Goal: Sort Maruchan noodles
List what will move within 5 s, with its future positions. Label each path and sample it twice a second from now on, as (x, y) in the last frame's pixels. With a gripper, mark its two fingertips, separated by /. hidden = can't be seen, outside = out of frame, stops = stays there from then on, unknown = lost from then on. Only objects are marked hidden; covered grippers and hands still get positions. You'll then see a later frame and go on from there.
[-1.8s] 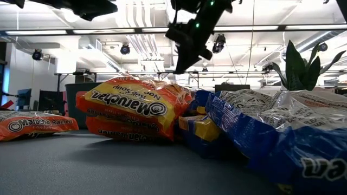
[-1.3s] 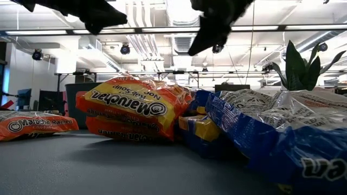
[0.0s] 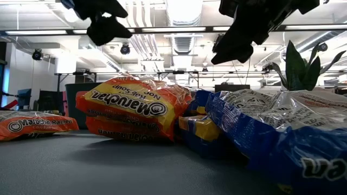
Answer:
robot's left gripper: (130, 35)/(125, 18) (102, 56)/(100, 40) (106, 58)/(102, 43) (119, 59)/(116, 46) (126, 55)/(124, 43) (151, 28)/(149, 13) (181, 22)/(181, 9) (192, 38)/(196, 31) (179, 13)/(180, 7) (155, 3)/outside (145, 2)/outside
robot's right gripper: (215, 51)/(212, 62) (234, 57)/(228, 68) (234, 66)/(230, 75) (235, 110)/(231, 108) (223, 124)/(220, 120) (218, 109)/(218, 109) (219, 79)/(219, 79) (224, 73)/(224, 73) (223, 63)/(226, 67) (216, 72)/(219, 75) (209, 88)/(211, 87)

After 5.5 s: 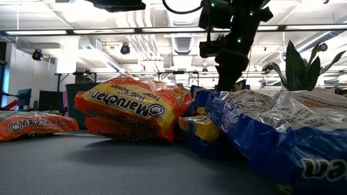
blue ramen packet: (219, 101) (219, 100) (211, 89) (213, 63) (221, 68) (223, 86) (220, 95) (220, 99) hidden hidden hidden
robot's right gripper: (218, 100)/(219, 99) (217, 98)/(217, 98) (208, 83)/(208, 83) (203, 49)/(203, 49) (230, 61)/(230, 61) (224, 80)/(224, 80) (220, 87)/(220, 87) (219, 91)/(219, 91) (217, 93)/(221, 92) (215, 93)/(224, 92) (215, 83)/(217, 83)

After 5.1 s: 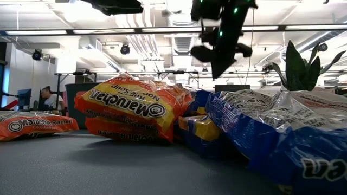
orange ramen packet: (136, 105) (136, 105) (136, 105) (136, 105) (135, 105) (134, 106) (134, 104) (137, 98) (137, 95) stops
robot's left gripper: (142, 10)/(140, 6) (143, 20)/(141, 15) (144, 49)/(138, 38) (120, 56)/(115, 39) (116, 85)/(114, 69) (107, 85)/(103, 68) (98, 83)/(93, 67) (110, 84)/(111, 68) (113, 99)/(128, 78) (124, 93)/(139, 71) (128, 97)/(139, 81)
robot's right gripper: (214, 78)/(214, 78) (217, 55)/(217, 55) (229, 44)/(229, 44) (232, 40)/(232, 40) (221, 41)/(221, 43) (186, 56)/(186, 57) (167, 87)/(167, 87) (174, 104)/(174, 104) stops

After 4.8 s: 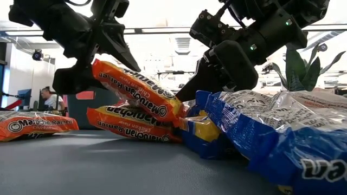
orange ramen packet: (138, 93) (138, 97) (139, 86) (137, 58) (126, 33) (121, 55) (119, 84) (120, 93) (120, 98) hidden hidden
robot's left gripper: (126, 92)/(138, 73) (130, 93)/(136, 82) (135, 75)/(139, 66) (133, 33)/(135, 27) (123, 11)/(126, 10) (119, 44)/(122, 44) (117, 77)/(120, 76) (121, 84)/(124, 83) (123, 90)/(126, 89) (119, 90)/(124, 89) (111, 98)/(116, 98)
robot's right gripper: (174, 104)/(174, 104) (173, 100)/(173, 100) (177, 80)/(177, 81) (197, 47)/(196, 52) (209, 39)/(206, 46) (206, 49)/(204, 55) (201, 45)/(201, 52) (198, 44)/(199, 51) stops

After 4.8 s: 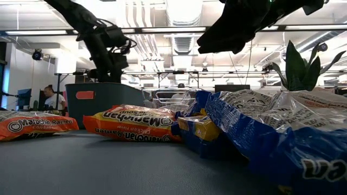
robot's left gripper: (115, 94)/(119, 93) (104, 105)/(109, 106) (104, 99)/(109, 101) (124, 69)/(127, 68) (146, 30)/(144, 26) (162, 53)/(160, 50) (183, 78)/(183, 78) (188, 90)/(190, 91) (188, 115)/(190, 117) (188, 119)/(191, 121) (188, 117)/(190, 118)
robot's right gripper: (198, 44)/(198, 51) (197, 43)/(198, 51) (197, 43)/(198, 50) (200, 40)/(202, 49) (219, 22)/(218, 36) outside/(234, 20) (230, 41)/(223, 53) (251, 111)/(240, 104) (247, 117)/(238, 108) (234, 115)/(226, 104) (231, 111)/(229, 108)

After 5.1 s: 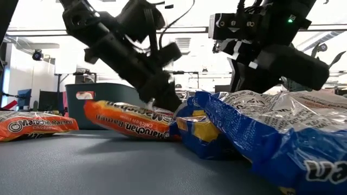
blue ramen packet: (209, 111) (208, 108) (208, 99) (203, 98) (201, 99) (201, 99) (202, 99) (202, 100) (203, 97) (203, 85) (197, 51)
robot's left gripper: (188, 111)/(189, 113) (186, 82)/(185, 80) (183, 86)/(175, 86) (188, 92)/(183, 93) (187, 97)/(187, 97) (189, 95)/(190, 92) (189, 94)/(191, 91) (190, 93)/(192, 90) (189, 82)/(191, 78) (164, 42)/(165, 37) (151, 29)/(152, 27)
robot's right gripper: (231, 110)/(229, 108) (230, 108)/(230, 108) (225, 91)/(225, 92) (218, 90)/(218, 91) (213, 85)/(215, 91) (211, 67)/(209, 73) (211, 87)/(207, 88) (210, 104)/(207, 103) (211, 104)/(209, 103) (207, 85)/(207, 86) (199, 40)/(203, 44)

